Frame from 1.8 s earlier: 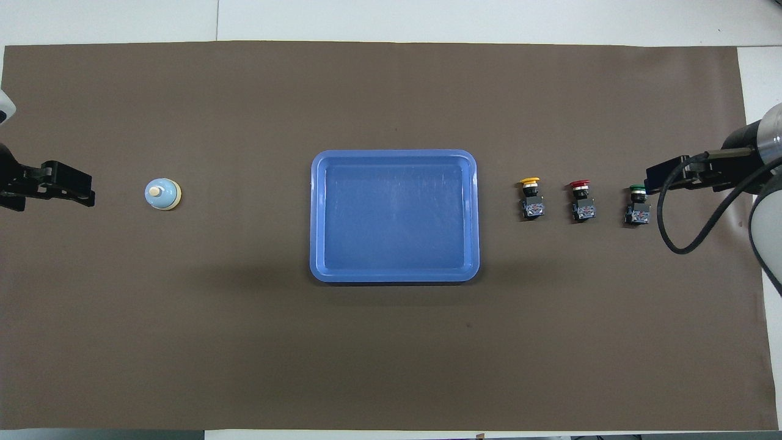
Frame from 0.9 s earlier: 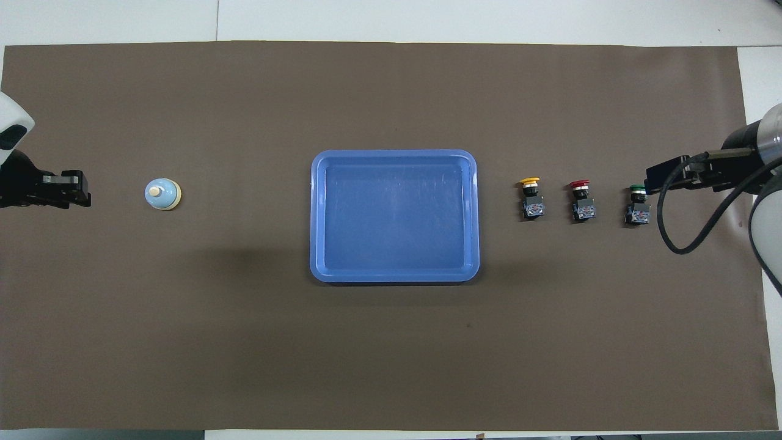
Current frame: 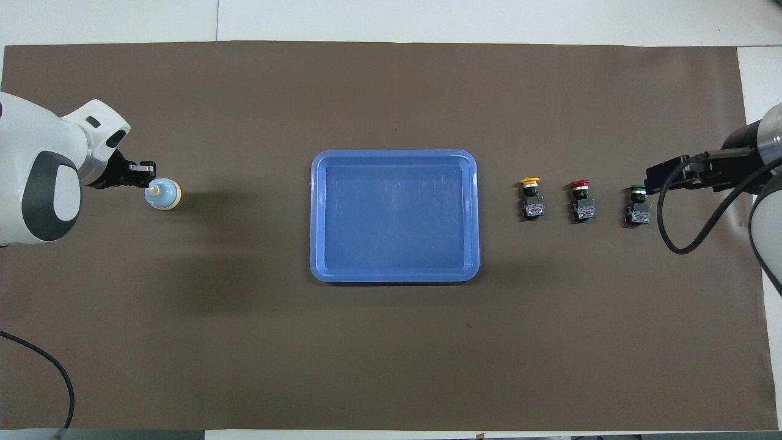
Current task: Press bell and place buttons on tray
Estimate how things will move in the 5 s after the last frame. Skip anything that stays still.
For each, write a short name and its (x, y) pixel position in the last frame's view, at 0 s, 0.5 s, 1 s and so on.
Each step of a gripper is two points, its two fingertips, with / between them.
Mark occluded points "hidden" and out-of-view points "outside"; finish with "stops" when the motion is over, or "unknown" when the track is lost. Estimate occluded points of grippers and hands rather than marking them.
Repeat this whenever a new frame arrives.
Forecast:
green-capped push button: (638, 204) (638, 204) (638, 204) (638, 204) (638, 204) (637, 203) (633, 198) (628, 193) (626, 189) hidden hidden
robot's left gripper: (142, 177)/(141, 177) (152, 179)/(152, 179) (122, 177)/(96, 179) (105, 195)/(43, 200) (93, 200)/(29, 205) (87, 205)/(21, 210) stops
robot's right gripper: (715, 182)/(651, 186) (715, 182)/(651, 186) (715, 182)/(651, 186) (718, 180)/(656, 191) (696, 168)/(643, 174) (667, 190)/(623, 194) (660, 204)/(618, 207) (643, 210)/(623, 212) (596, 184)/(576, 183) (455, 219)/(434, 216) (437, 226)/(414, 220)

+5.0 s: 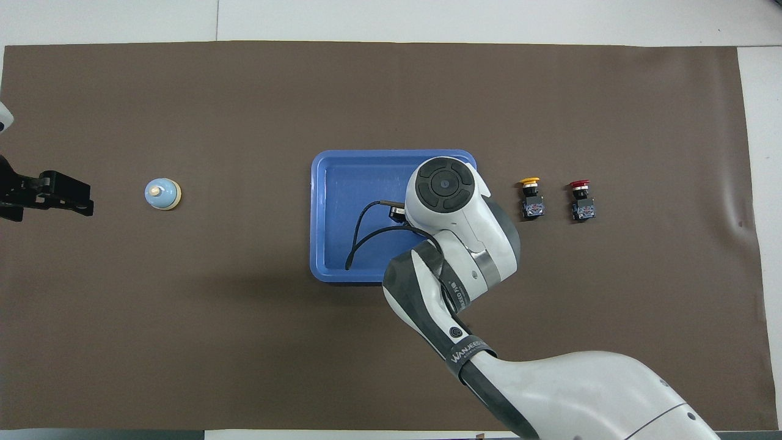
red-capped push button: (582, 202) hidden hidden (582, 202) (582, 202) (581, 200) (578, 188) hidden hidden hidden (384, 202)
robot's right gripper: (437, 226)/(413, 220) (484, 201)/(439, 193) (579, 175)/(532, 173) (612, 187)/(568, 188) (607, 194)/(565, 202) (592, 203)/(565, 208) (586, 189)/(568, 192) (477, 188)/(455, 186) (390, 205)/(371, 201) (396, 207)/(371, 201) (449, 182)/(405, 169)

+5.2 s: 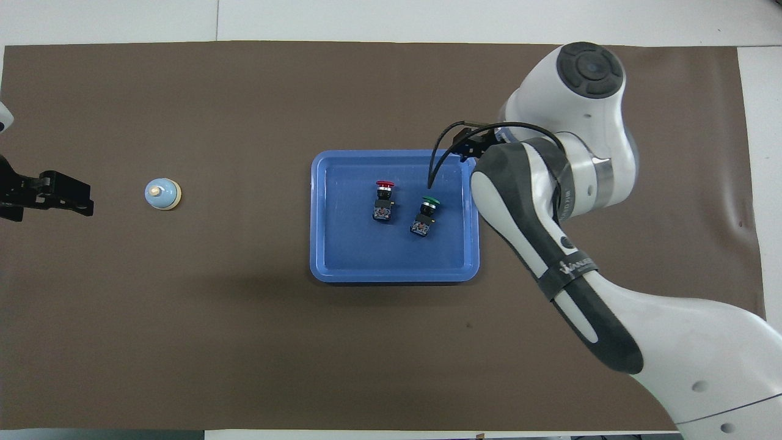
yellow-capped push button: hidden hidden hidden (530, 197) (503, 192) (461, 185) hidden hidden (349, 224) stops
robot's right gripper: (510, 165)/(464, 156) (553, 177)/(511, 181) (551, 195)/(511, 204) (544, 200)/(512, 207) (526, 195)/(508, 198) (431, 203)/(410, 201) (358, 234)/(339, 231) (370, 230)/(338, 226) (442, 175)/(392, 173) (605, 161)/(543, 166) (676, 178)/(613, 178)

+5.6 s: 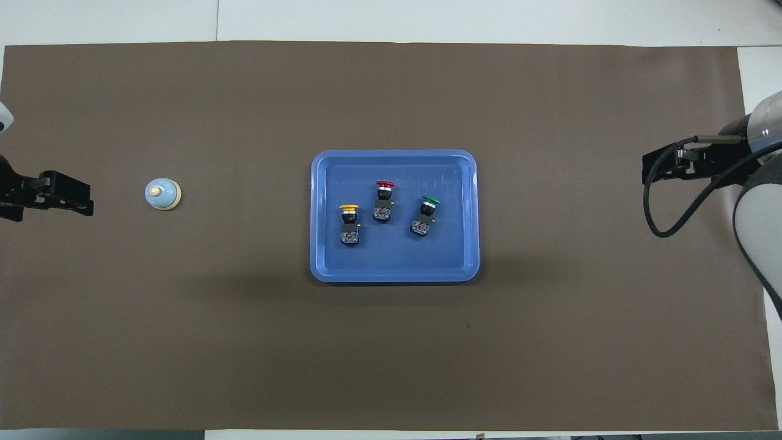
robot's left gripper: (81, 205)/(16, 211) (81, 205)/(16, 211) (82, 205)/(16, 211) (71, 197)/(34, 200) (67, 200)/(66, 200) (133, 178)/(132, 178) (150, 176)/(149, 177) (151, 179)/(150, 179) (118, 189)/(79, 192) (97, 220)/(35, 225) (90, 217)/(26, 222)
robot's right gripper: (714, 179)/(648, 175) (752, 179)/(686, 176) (754, 175)/(687, 173) (749, 179)/(683, 177) stops

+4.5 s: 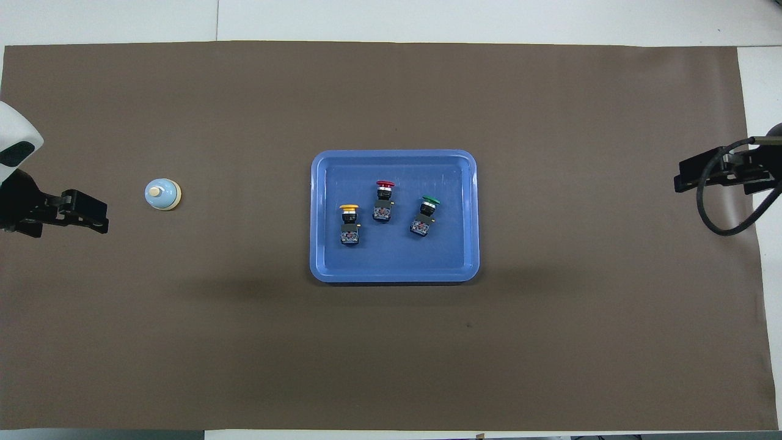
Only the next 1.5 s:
robot's left gripper: (97, 222)/(35, 227) (88, 215)/(24, 220) (96, 210)/(34, 215) (98, 204)/(36, 209)

